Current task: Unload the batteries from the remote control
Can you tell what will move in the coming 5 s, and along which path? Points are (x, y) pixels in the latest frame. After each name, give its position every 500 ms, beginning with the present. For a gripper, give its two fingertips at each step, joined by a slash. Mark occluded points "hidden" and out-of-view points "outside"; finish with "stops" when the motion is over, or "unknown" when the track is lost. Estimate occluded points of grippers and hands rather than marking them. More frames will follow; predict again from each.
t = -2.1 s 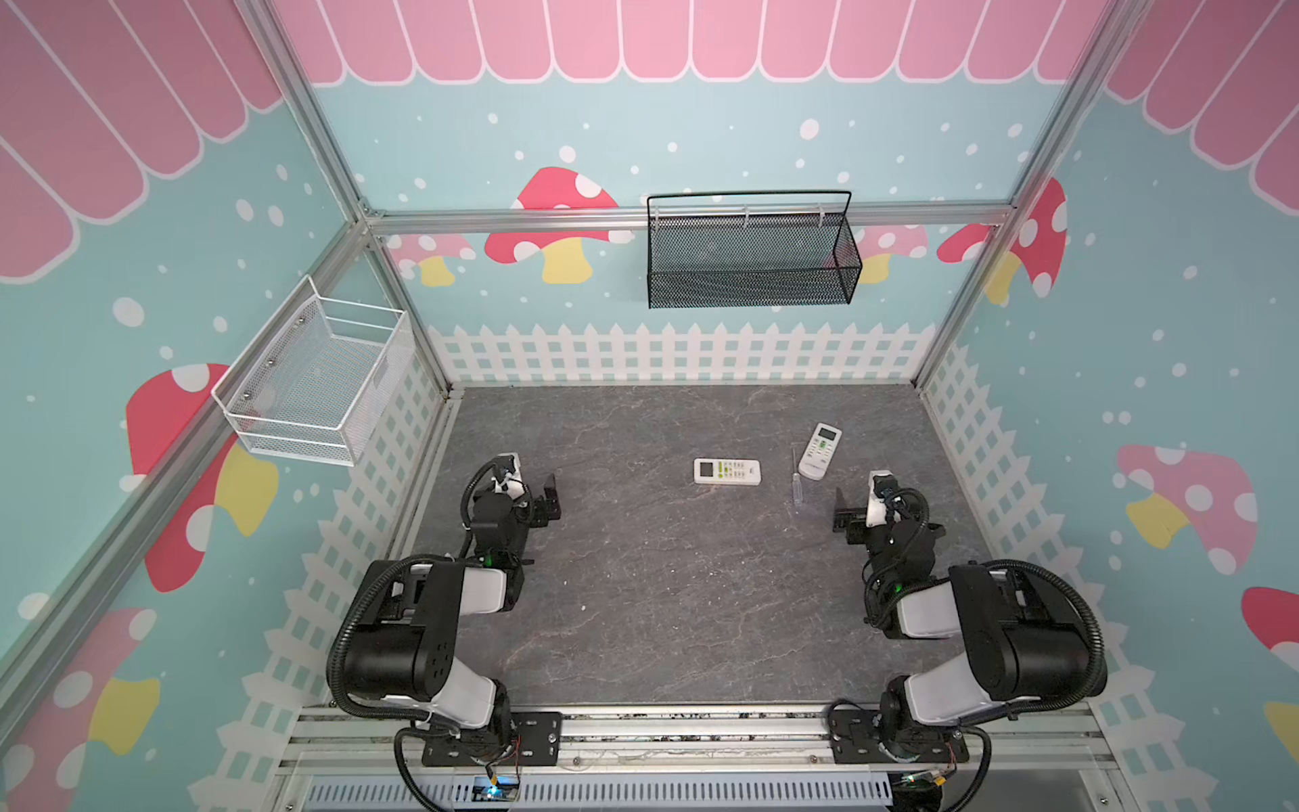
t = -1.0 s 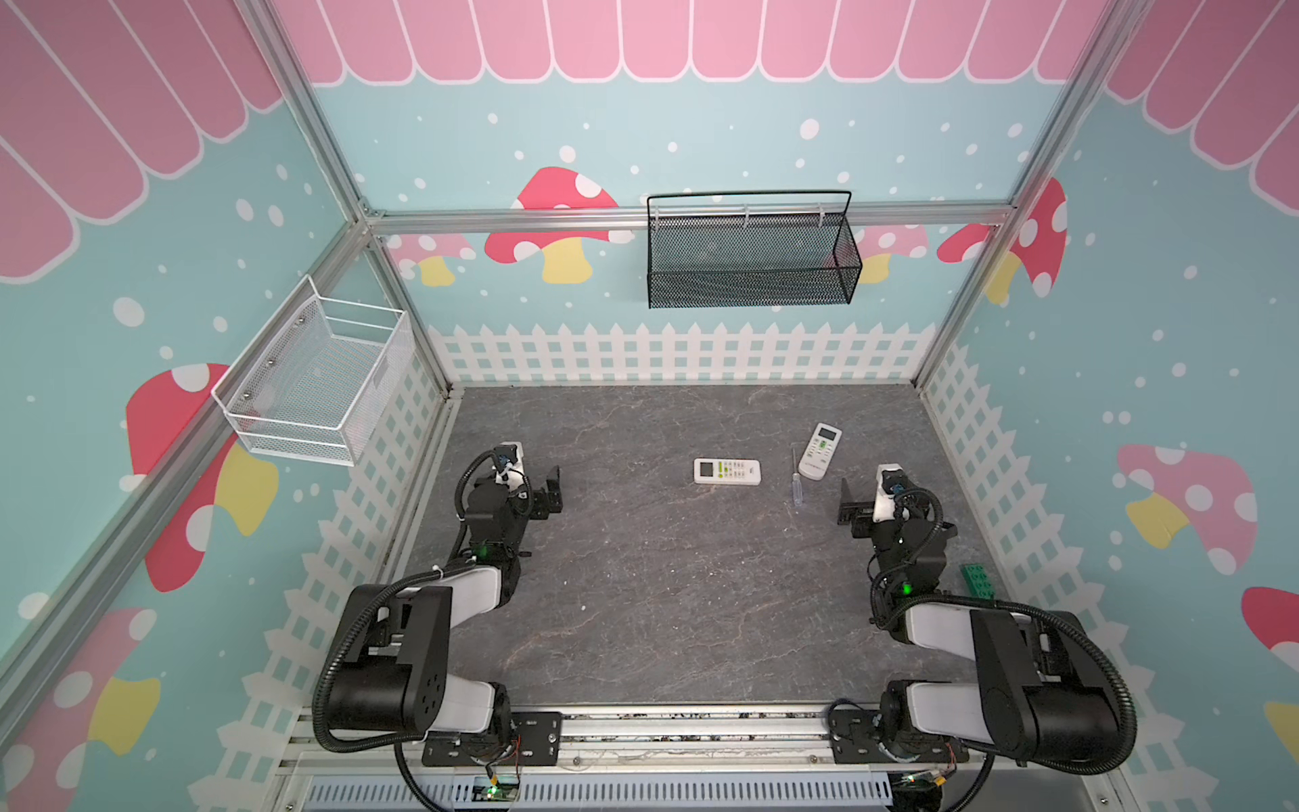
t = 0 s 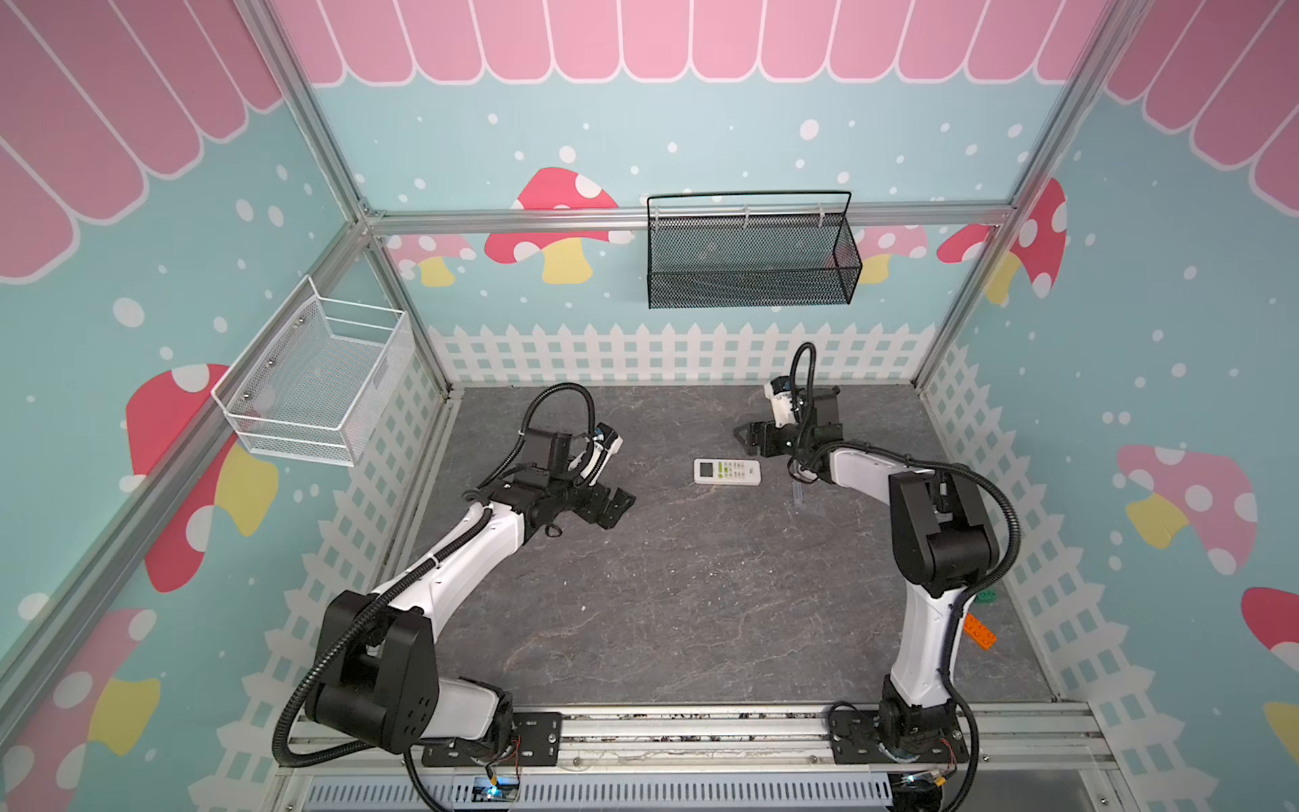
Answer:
white remote control: (727, 471) (725, 473) (720, 480) (715, 484) (712, 485) (704, 487) (694, 489) (684, 493) (680, 500) (679, 487) (671, 474)
robot's left gripper: (593, 472)/(632, 499) (596, 475)/(633, 504) (595, 484)/(632, 512) (596, 483)/(632, 512) (601, 463)/(634, 497) (645, 405)/(647, 467) (657, 452)/(638, 499) (663, 470)/(648, 499) (662, 487)/(656, 496) (659, 485)/(655, 492) (635, 450)/(638, 458)
robot's right gripper: (736, 430)/(767, 426) (714, 452)/(743, 449) (722, 488)/(750, 478) (718, 499)/(740, 484) (715, 500)/(732, 485) (710, 478)/(724, 458) (709, 500)/(715, 474) (703, 517)/(703, 490) (699, 524)/(698, 497) (712, 522)/(715, 480) (741, 479)/(774, 441)

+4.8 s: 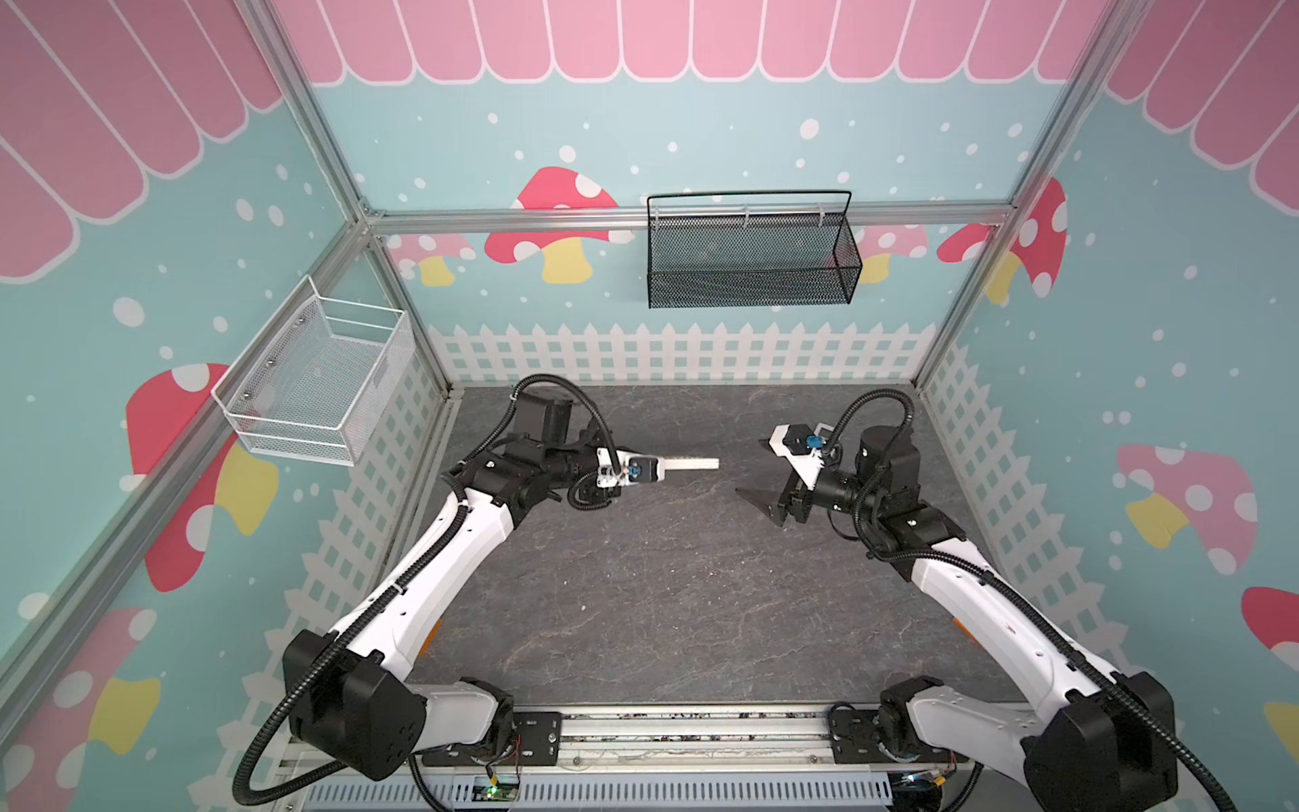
white remote control: (678, 465) (660, 488) (663, 508) (675, 517) (674, 518) (670, 518) (672, 520) (667, 520) (664, 516) (650, 514) (648, 514)
small white battery cover: hidden (674, 489) (686, 498) (696, 506) (695, 507) (692, 507) (694, 509) (702, 558) (702, 573) hidden hidden
robot's left gripper: (647, 460)/(647, 468) (629, 493)/(633, 496) (645, 520)/(649, 519) (655, 527)/(659, 527) (655, 527)/(659, 527) (652, 528)/(656, 528) (652, 529)/(656, 529) (654, 530)/(658, 529) (650, 524)/(655, 524) (642, 521)/(647, 520) (638, 519)/(643, 519)
robot's right gripper: (738, 489)/(760, 444) (727, 480)/(757, 457) (711, 524)/(734, 514) (694, 514)/(710, 507) (692, 515)/(702, 510) (693, 512)/(700, 510) (697, 514)/(703, 512) (691, 523)/(695, 521) (704, 527)/(711, 524) (685, 580)/(711, 571) (686, 584)/(719, 573)

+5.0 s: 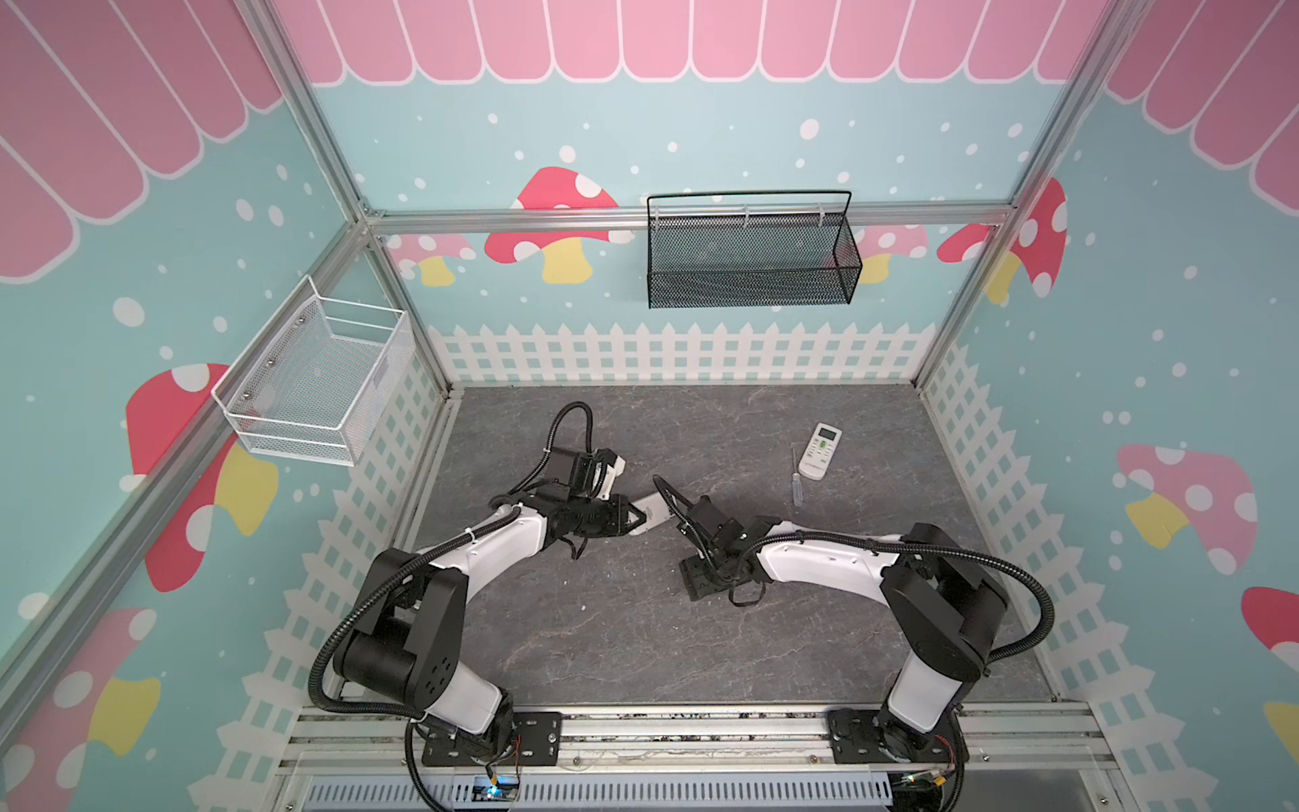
white remote control: (647, 514) (647, 514) (654, 516) (680, 525) (690, 531) stops
clear-handled screwdriver: (796, 481) (796, 481) (796, 481) (796, 481) (796, 481) (796, 481) (796, 481) (796, 481) (796, 481) (770, 457) (735, 465)
robot's left gripper: (638, 519)/(643, 519) (637, 519)/(643, 519) (638, 520)/(643, 519) (673, 531)/(678, 531) (675, 536)/(683, 535) (655, 542)/(672, 539) (624, 512)/(662, 513) (609, 499)/(651, 505) (607, 478)/(649, 488) (618, 413)/(659, 431) (649, 439)/(678, 446)
robot's right gripper: (687, 584)/(720, 573) (694, 585)/(720, 577) (709, 573)/(727, 568) (805, 512)/(825, 513) (853, 526)/(873, 529) (845, 530)/(874, 533) (815, 488)/(840, 489) (790, 488)/(808, 488) (794, 492)/(801, 492) (782, 458)/(789, 454) (757, 488)/(761, 480)

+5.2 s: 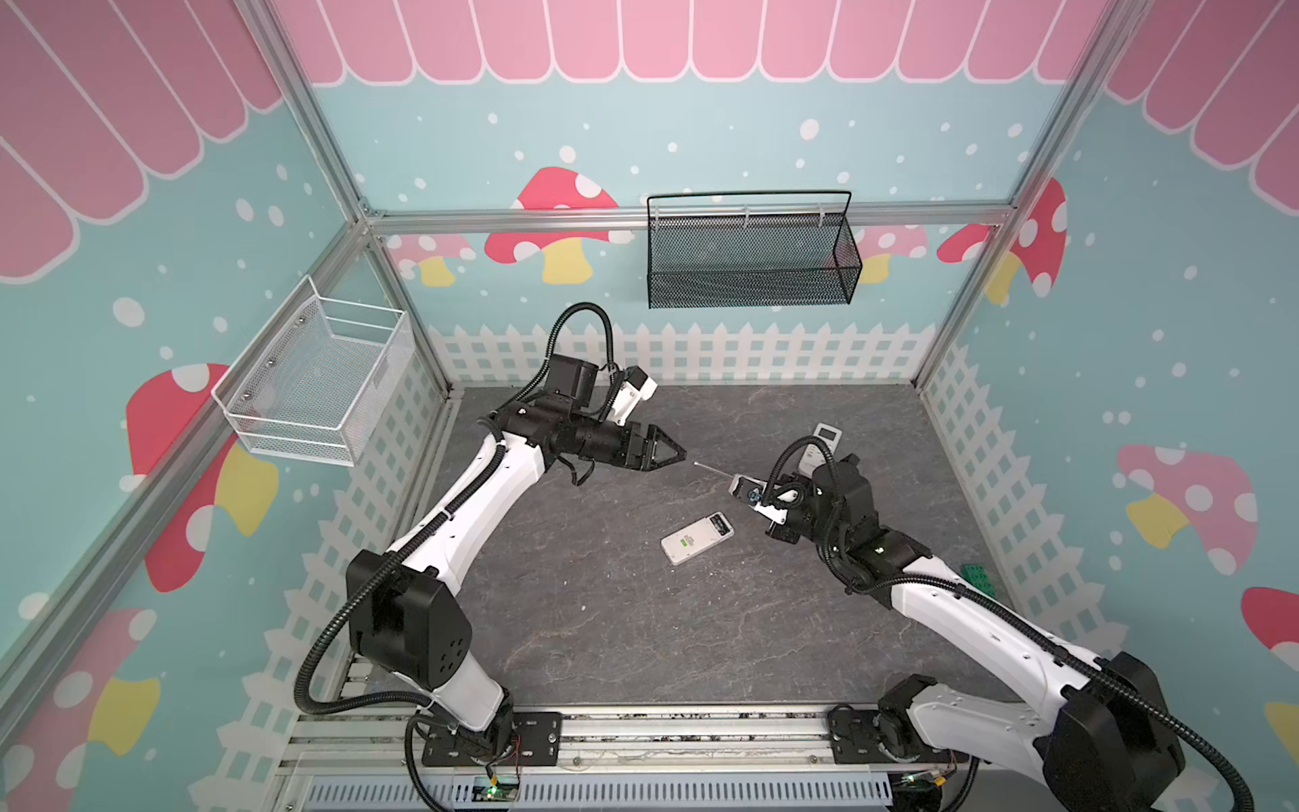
clear-handled screwdriver: (725, 475) (727, 481) (723, 479) (703, 469) (676, 453) (679, 455) (688, 461) (710, 473) (738, 482) (804, 486) (845, 498)
robot's left gripper: (656, 452)/(683, 456) (688, 471)/(710, 472) (698, 472)/(702, 472) (673, 462)/(674, 462) (639, 453)/(640, 453) (647, 454)/(648, 454) (664, 462)/(665, 462) (673, 469)/(674, 469) (650, 441)/(671, 451) (677, 491)/(706, 526) (688, 523)/(713, 561)
robot's right gripper: (752, 490)/(756, 481) (741, 488)/(745, 479) (737, 487)/(740, 478) (732, 498)/(753, 462) (722, 476)/(744, 460) (708, 462)/(711, 460) (697, 458)/(697, 457) (692, 465)/(691, 464) (747, 475)/(748, 474) (804, 481)/(811, 478) (843, 503)/(852, 499)

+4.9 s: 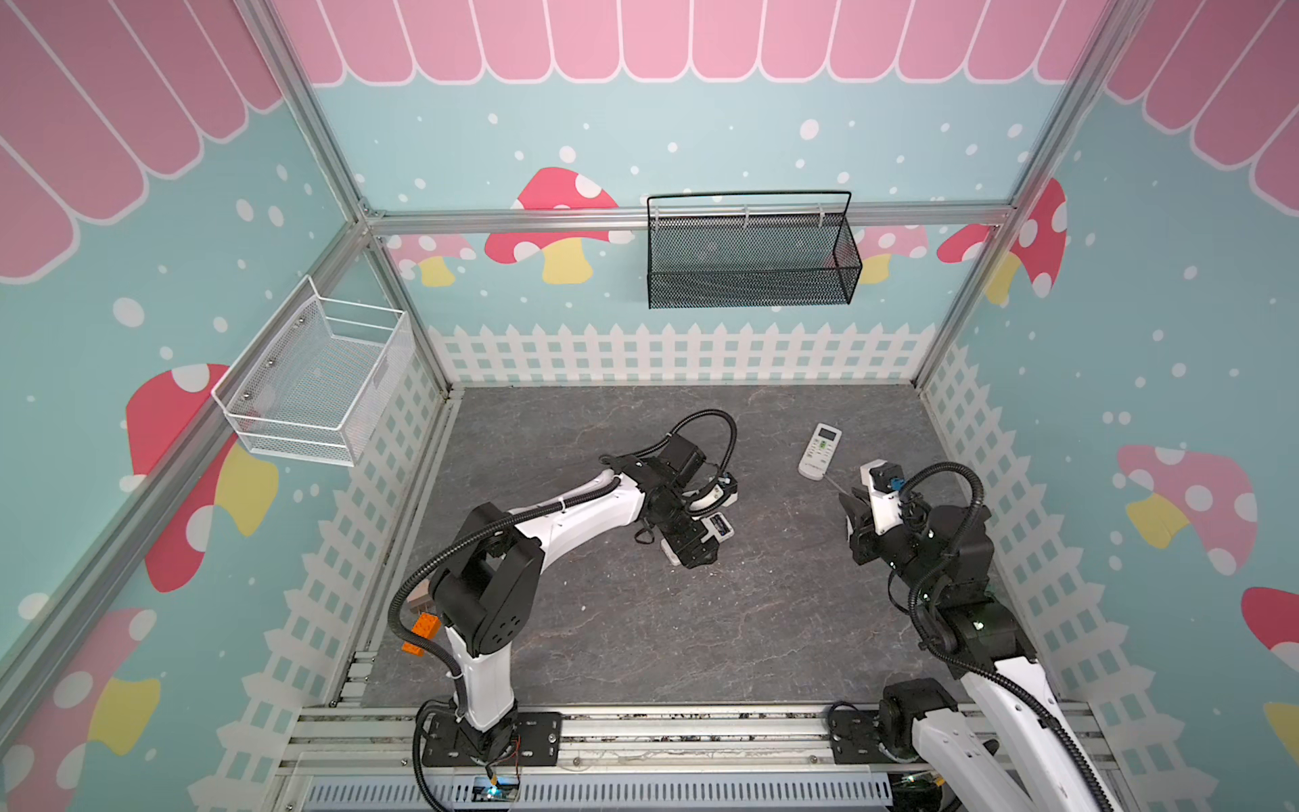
white remote control: (696, 538) (696, 538) (692, 542) (673, 561) (654, 581) stops
clear-handled screwdriver: (844, 495) (848, 505) (842, 512) (807, 543) (773, 574) (725, 572) (712, 566) (710, 554) (710, 563) stops
robot's left gripper: (688, 521)/(713, 559) (692, 523)/(714, 562) (687, 518)/(710, 551) (670, 548)/(680, 571) (649, 570)/(654, 594) stops
robot's right gripper: (841, 495)/(850, 491) (846, 505)/(855, 502) (843, 506)/(852, 502) (816, 517)/(823, 511) (751, 574)/(753, 565) (721, 576)/(721, 567) (710, 571)/(710, 562) (708, 553)/(709, 545) (703, 567)/(703, 559) stops

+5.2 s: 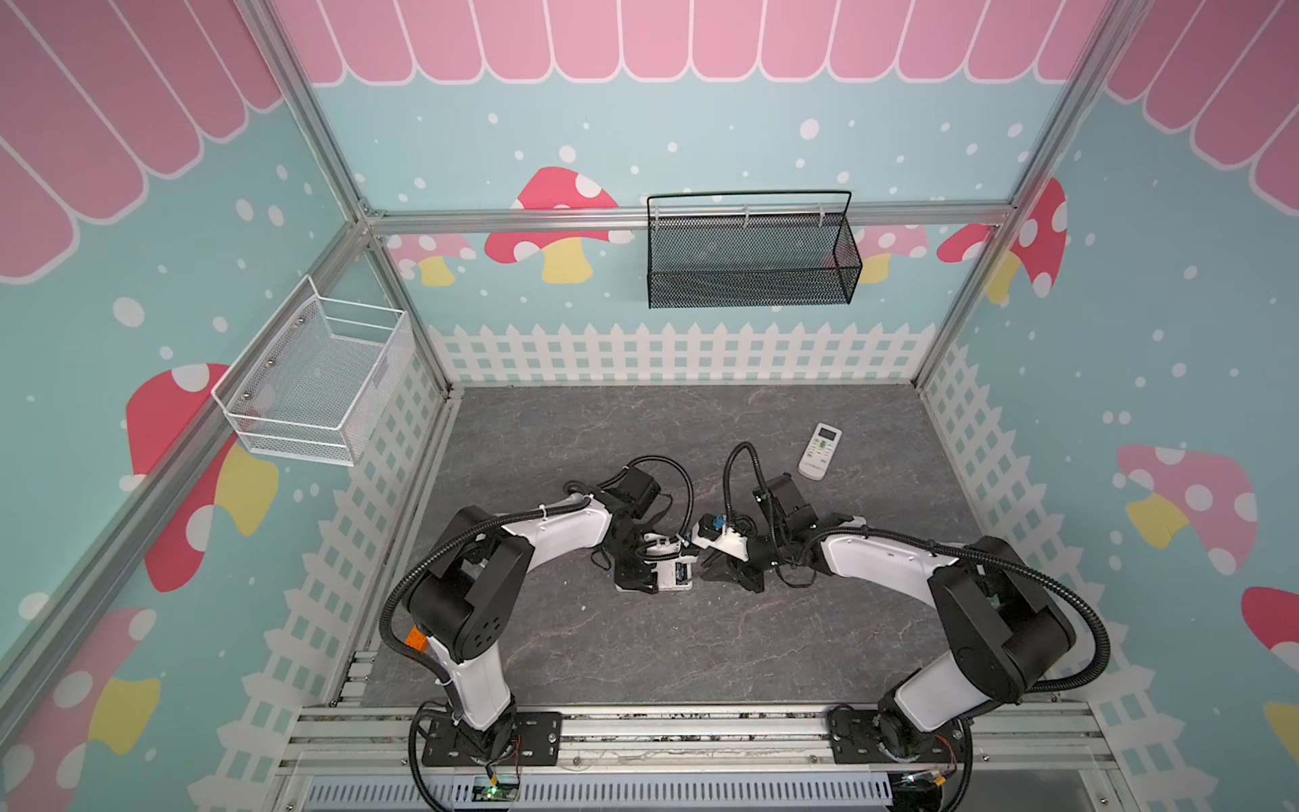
white remote control: (654, 577) (654, 577) (654, 576) (656, 574) (656, 559) (657, 540) stops
robot's left gripper: (654, 564)/(654, 590) (654, 564)/(654, 590) (654, 564)/(655, 589) (654, 562)/(654, 588) (653, 533)/(655, 559) stops
robot's right gripper: (703, 577)/(704, 569) (702, 579)/(702, 571) (703, 582)/(704, 573) (702, 581)/(703, 572) (709, 550)/(711, 542) (703, 550)/(704, 541) stops

